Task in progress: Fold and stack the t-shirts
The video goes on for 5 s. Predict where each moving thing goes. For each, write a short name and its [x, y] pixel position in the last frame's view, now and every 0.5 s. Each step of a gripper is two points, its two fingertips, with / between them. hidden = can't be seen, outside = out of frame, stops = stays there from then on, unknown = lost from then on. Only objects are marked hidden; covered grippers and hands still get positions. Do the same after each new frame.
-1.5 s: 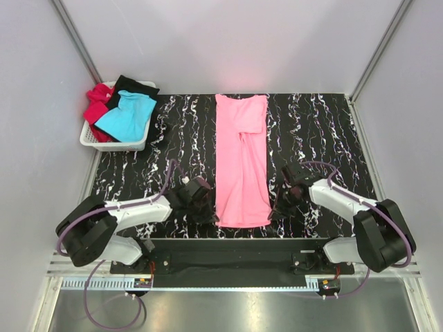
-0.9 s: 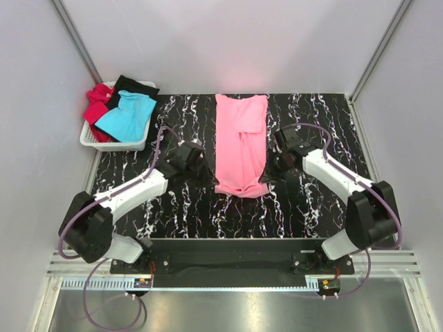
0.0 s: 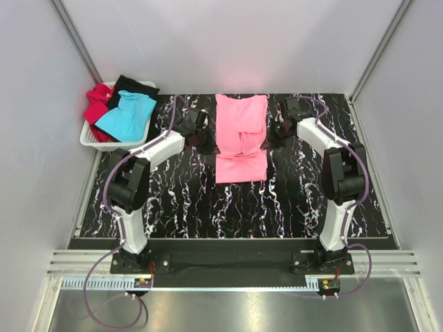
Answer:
robot's left gripper: [219, 152]/[219, 152] [218, 143]/[218, 143] [218, 141]/[218, 141] [208, 136]/[224, 132] [210, 144]/[228, 139] [225, 157]/[236, 151] [225, 166]/[236, 161] [224, 166]/[235, 162] stops
robot's right gripper: [262, 148]/[262, 148] [261, 145]/[261, 145] [263, 138]/[263, 138] [255, 125]/[270, 131] [258, 140]/[274, 147] [250, 122]/[263, 132] [247, 128]/[259, 140] [252, 127]/[268, 133] [245, 121]/[259, 131] [241, 138]/[252, 152] [250, 128]/[264, 139]

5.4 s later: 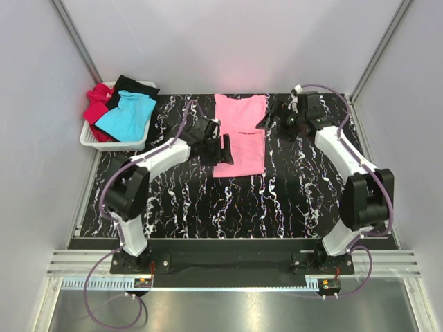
pink t-shirt: [239, 137] [239, 137] [239, 136] [239, 136] [240, 138] [241, 153] [241, 176] [241, 167] [242, 163] [242, 161] [243, 159]
robot's left gripper: [217, 164]/[233, 162] [207, 172]/[218, 169] [209, 176]/[218, 173] [210, 176]/[219, 172] [216, 174]/[217, 173] [214, 190]/[214, 190] [211, 220]/[211, 220] [214, 194]/[214, 194] [214, 174]/[214, 174] [215, 156]/[215, 156] [216, 143]/[216, 143]
robot's right gripper: [257, 128]/[274, 136] [261, 169]/[274, 175] [261, 171]/[268, 174] [261, 170]/[264, 171] [262, 171]/[262, 171] [266, 192]/[266, 192] [267, 216]/[267, 216] [271, 196]/[271, 196] [272, 178]/[272, 178] [271, 157]/[271, 157] [270, 145]/[270, 145]

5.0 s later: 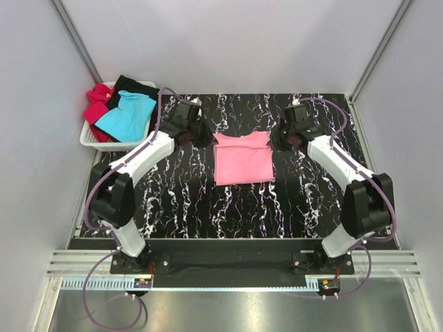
robot's left gripper: [216, 142]/[216, 142] [214, 141]/[214, 141] [195, 124]/[213, 116] [200, 152]/[215, 144] [218, 140]/[228, 133] [216, 136]/[231, 128] [177, 137]/[199, 132] [165, 162]/[187, 154] [160, 162]/[181, 153] stops
robot's right gripper: [270, 144]/[270, 144] [264, 138]/[264, 138] [252, 118]/[268, 126] [244, 136]/[257, 146] [243, 132]/[257, 140] [249, 124]/[264, 130] [282, 123]/[302, 132] [286, 140]/[307, 148] [257, 140]/[277, 146] [235, 143]/[256, 147] [227, 143]/[248, 146]

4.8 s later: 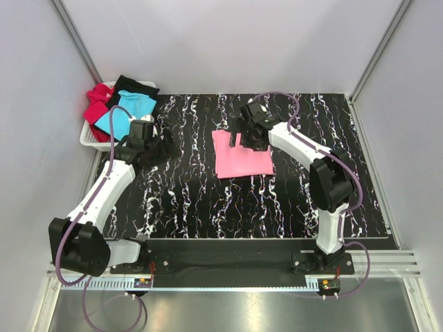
pink t-shirt: [243, 154] [243, 153] [259, 147] [280, 140] [282, 140] [282, 140] [282, 140] [279, 142] [275, 145] [270, 147] [269, 147]
robot's left gripper: [159, 161]/[181, 152] [159, 159]/[180, 151] [158, 160]/[179, 152] [161, 159]/[182, 151] [167, 155]/[188, 147] [167, 153]/[188, 146] [167, 153]/[188, 146] [167, 153]/[188, 146] [184, 151]/[203, 145] [195, 153]/[213, 148] [205, 152]/[221, 148]
robot's right gripper: [232, 146]/[253, 149] [226, 150]/[246, 152] [235, 150]/[255, 150] [266, 141]/[286, 142] [298, 114]/[317, 119] [294, 132]/[310, 139] [294, 132]/[309, 138] [294, 142]/[295, 143] [285, 144]/[288, 146] [274, 122]/[295, 125] [288, 134]/[307, 139]

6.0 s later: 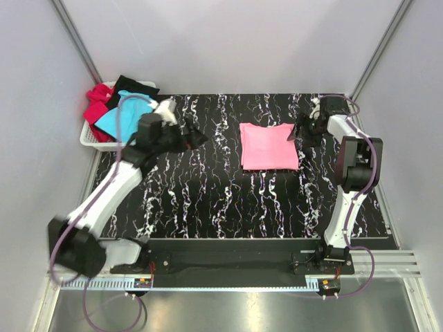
pink t-shirt: [269, 147] [270, 147] [286, 132] [305, 123] [320, 117] [324, 115] stops
robot's left gripper: [190, 142]/[209, 139] [166, 149]/[187, 144] [161, 150]/[183, 144] [156, 143]/[179, 136] [159, 144]/[182, 135] [155, 140]/[178, 132] [151, 153]/[174, 145] [152, 155]/[174, 146] [153, 158]/[175, 148] [162, 161]/[182, 150] [162, 159]/[182, 148]
robot's right gripper: [288, 140]/[302, 145] [290, 147]/[292, 148] [304, 129]/[305, 130] [336, 118]/[337, 119] [342, 113]/[347, 114] [347, 90]/[366, 97] [284, 130]/[302, 137] [298, 109]/[317, 117] [306, 113]/[325, 122] [272, 123]/[289, 131] [282, 117]/[300, 126]

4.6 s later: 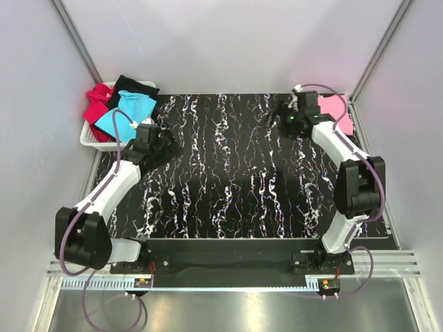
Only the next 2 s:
robot's right gripper: [262, 125]/[279, 133] [295, 109]/[311, 119] [302, 105]/[318, 113] [307, 108]/[321, 118] [315, 94]/[331, 103]

